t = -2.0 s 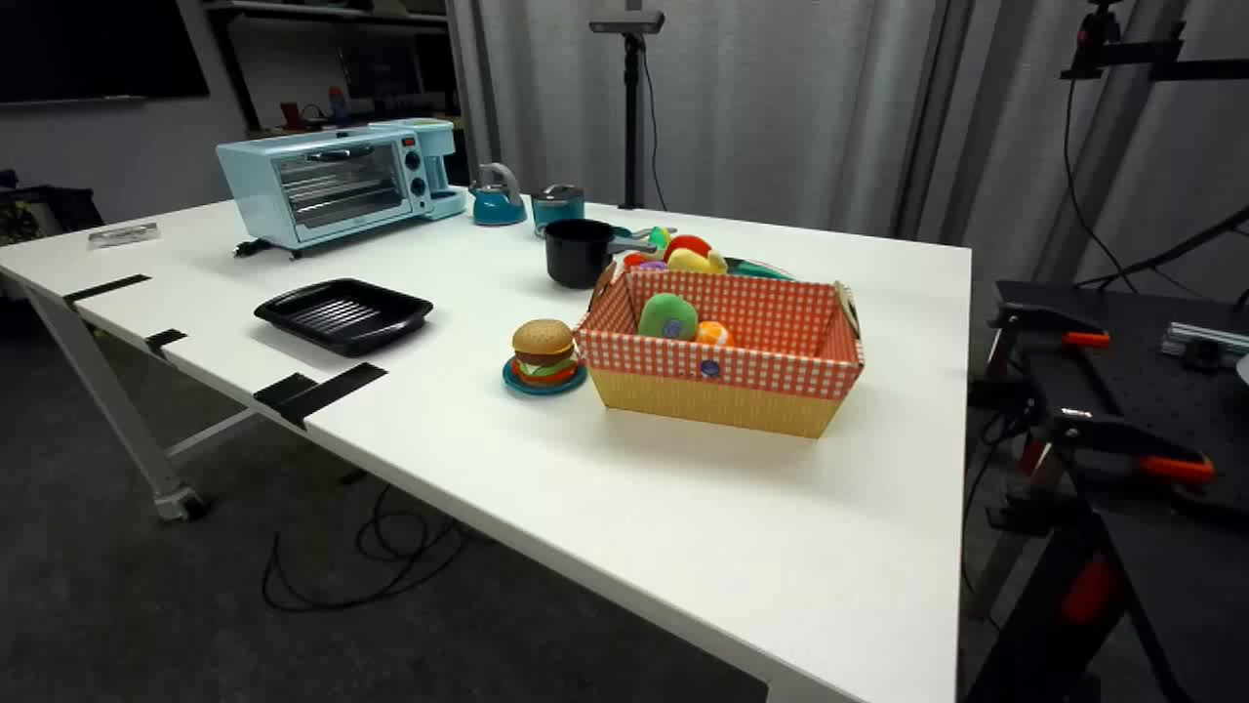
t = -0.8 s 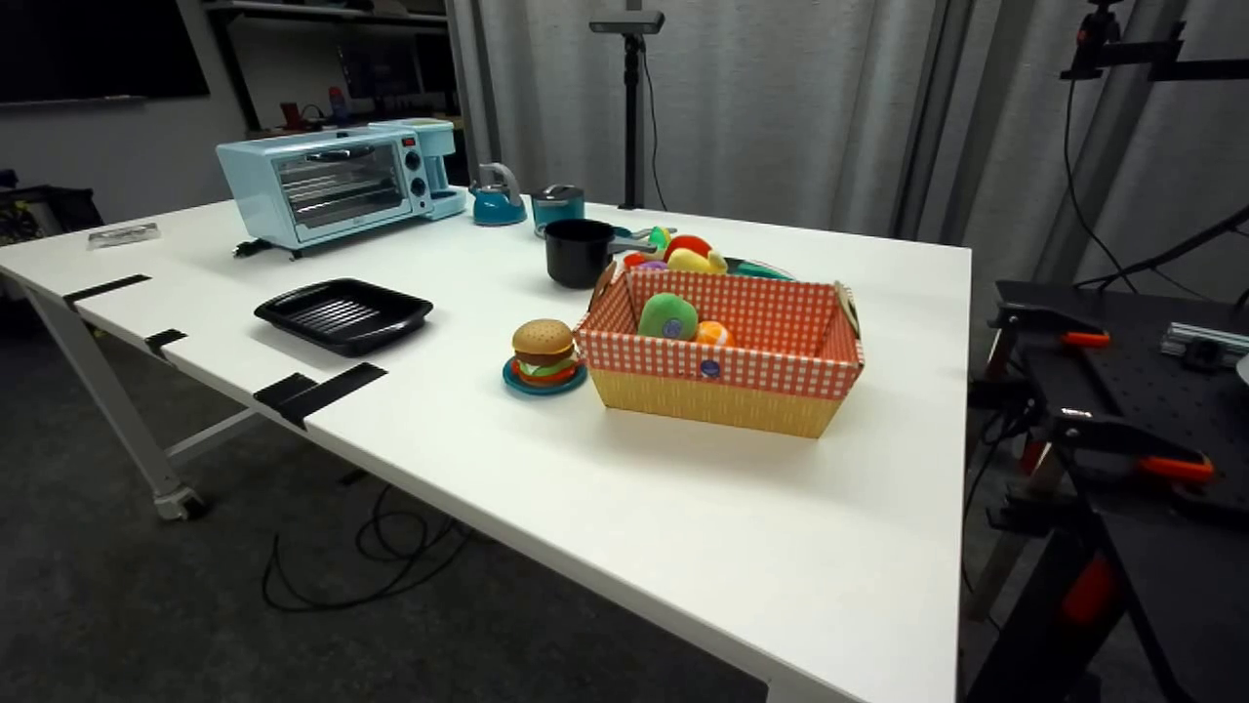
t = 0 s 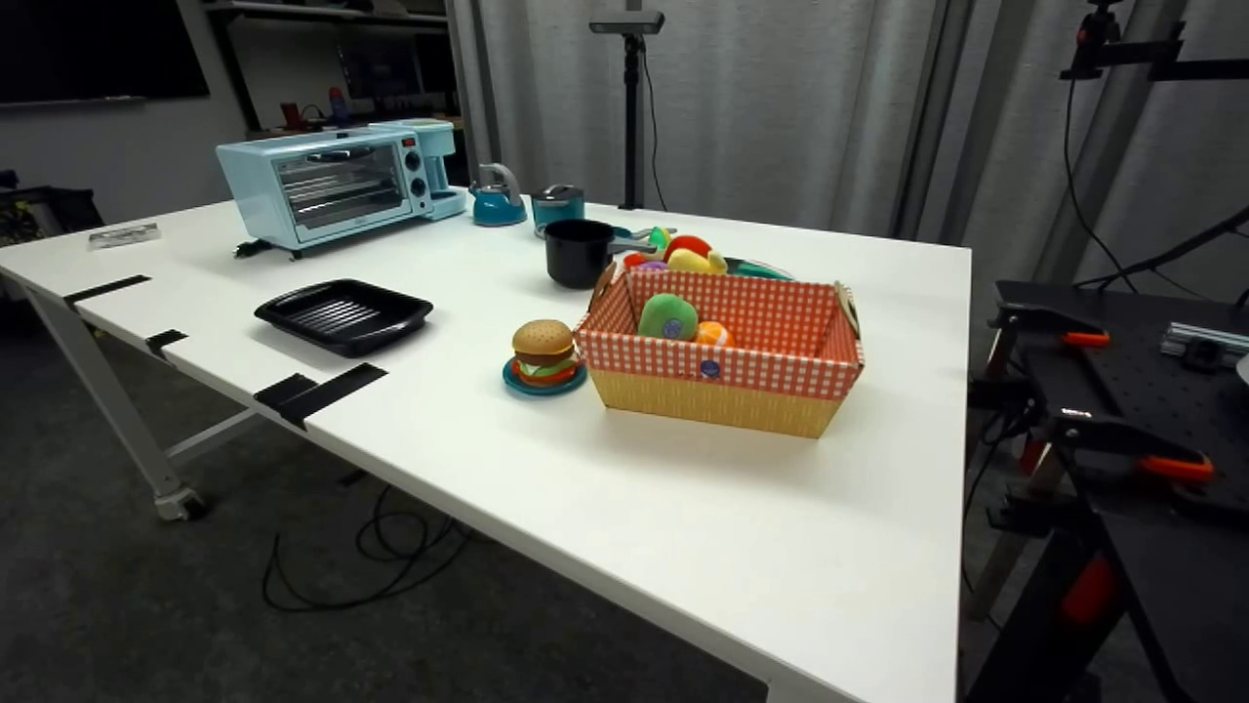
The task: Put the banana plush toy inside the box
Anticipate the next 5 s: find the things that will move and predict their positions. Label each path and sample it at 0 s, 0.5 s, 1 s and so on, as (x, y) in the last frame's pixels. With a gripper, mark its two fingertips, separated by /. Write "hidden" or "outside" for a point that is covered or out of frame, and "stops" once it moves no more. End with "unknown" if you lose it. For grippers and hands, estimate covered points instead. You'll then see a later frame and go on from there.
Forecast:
gripper: outside outside outside/(764, 7) (789, 38)/(734, 51) (773, 73)/(719, 87) (758, 101)/(705, 117) (758, 110)/(706, 127) (760, 140)/(716, 165) (749, 158)/(708, 185) (711, 174)/(675, 201) (705, 195)/(669, 223)

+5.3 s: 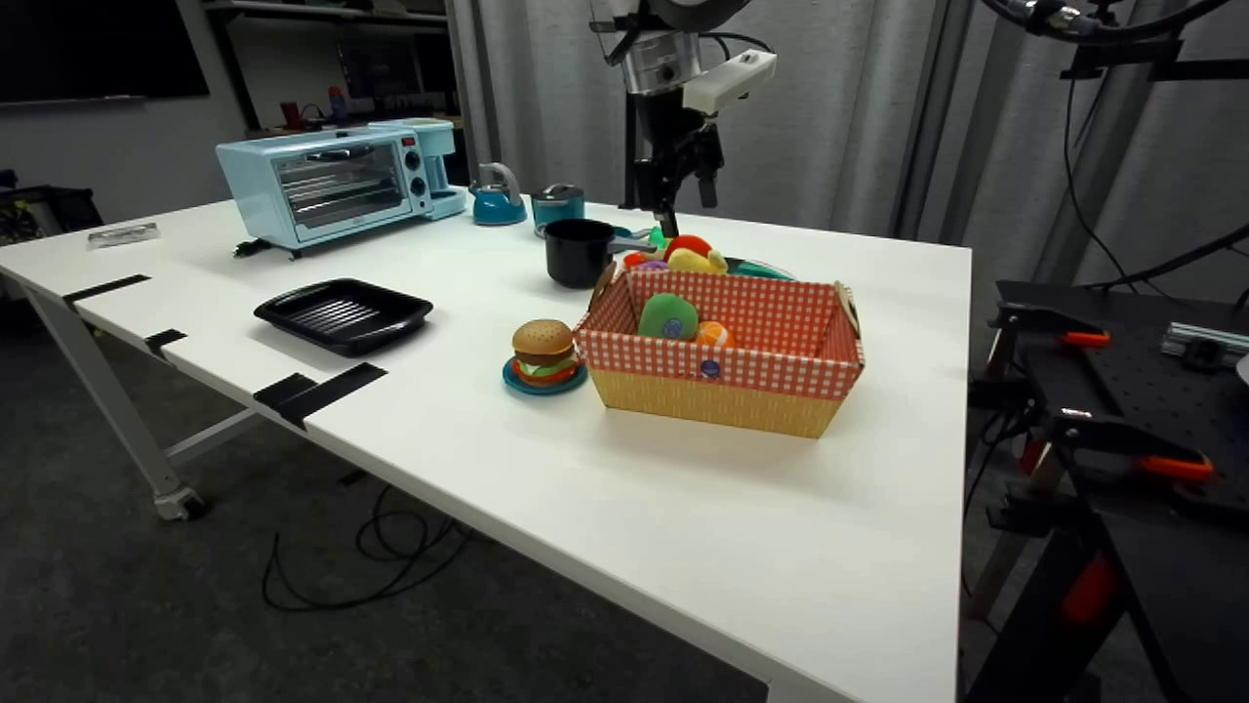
yellow banana plush toy: (697, 266) (697, 266) (697, 266) (697, 266) (699, 266) (700, 266) (701, 258) (700, 216) (685, 152) (652, 128) (663, 139)
gripper: (709, 207)/(675, 236) (714, 226)/(682, 254) (712, 237)/(679, 268) (707, 255)/(673, 286) (713, 267)/(680, 298) (704, 276)/(688, 291) (693, 261)/(687, 266) (691, 213)/(685, 218) (675, 146)/(669, 151) (639, 115)/(633, 121) (627, 128)/(621, 134)

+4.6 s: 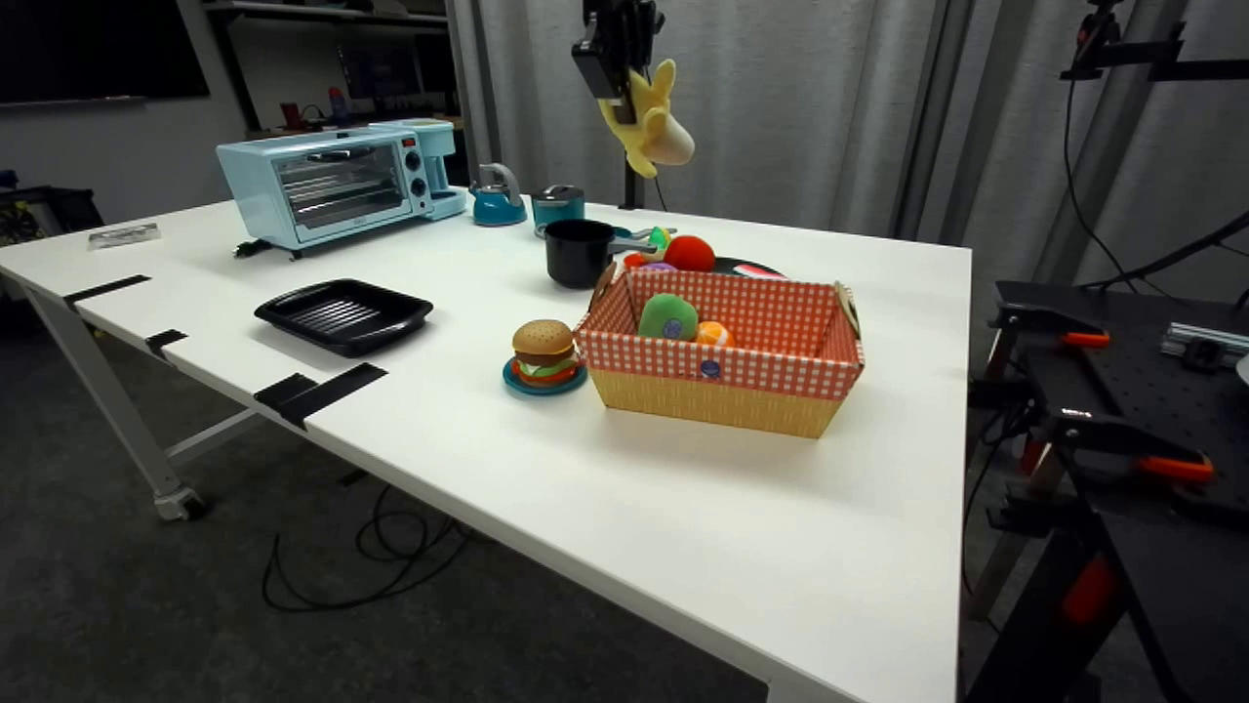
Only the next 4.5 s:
yellow banana plush toy: (646, 123) (667, 143) (688, 163) (703, 180) (716, 195) (718, 247) (718, 304) (718, 334) stops
gripper: (634, 116)/(628, 122) (630, 133)/(624, 139) (670, 159)/(665, 166) (712, 190)/(706, 196) (704, 191)/(697, 199) (710, 169)/(683, 197) (711, 151)/(680, 186) (724, 127)/(697, 162) (750, 114)/(719, 145) (777, 116)/(739, 140)

